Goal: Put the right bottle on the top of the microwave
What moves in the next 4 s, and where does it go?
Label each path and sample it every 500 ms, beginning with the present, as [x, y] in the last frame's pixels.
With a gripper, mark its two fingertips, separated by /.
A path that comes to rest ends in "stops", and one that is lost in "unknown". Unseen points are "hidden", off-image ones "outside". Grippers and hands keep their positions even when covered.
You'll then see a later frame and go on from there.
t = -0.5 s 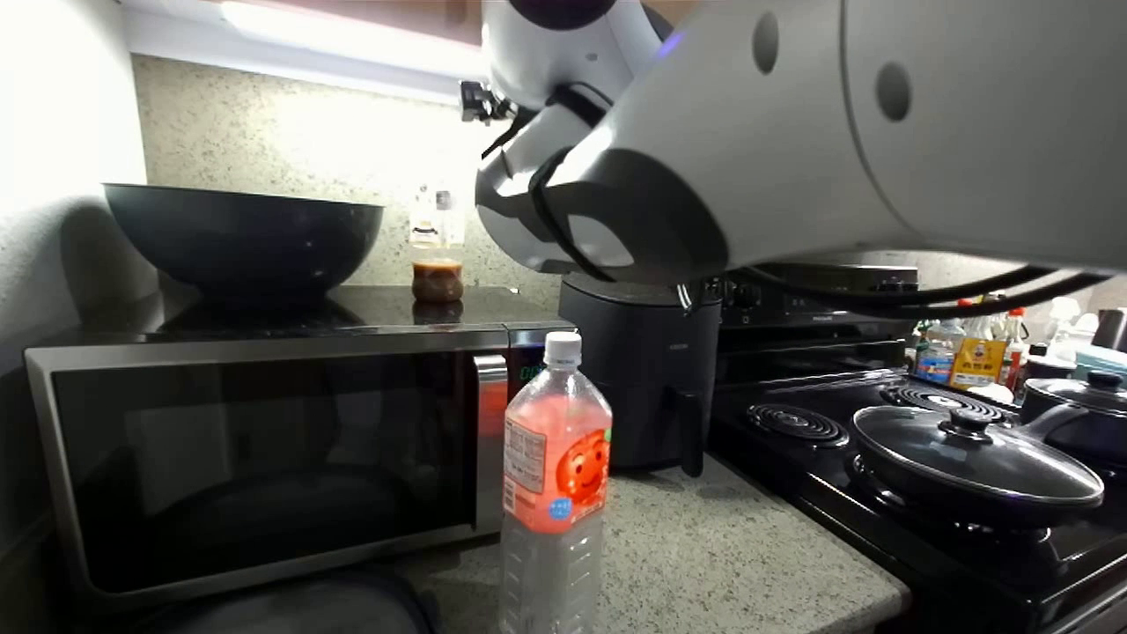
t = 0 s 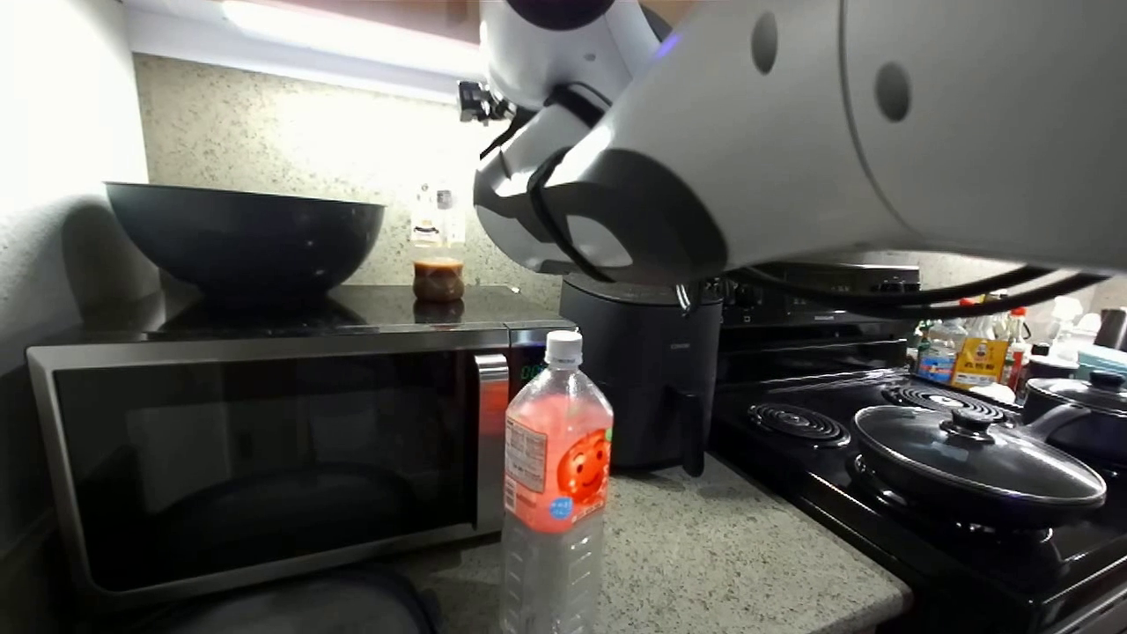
gripper: [571, 121]/[504, 128] [573, 102]/[508, 109] [582, 98]/[519, 102] [582, 98]/[519, 101] [579, 105]/[516, 108] [591, 156]/[527, 159] [595, 158]/[531, 161] [597, 168]/[530, 173] [603, 162]/[535, 172]

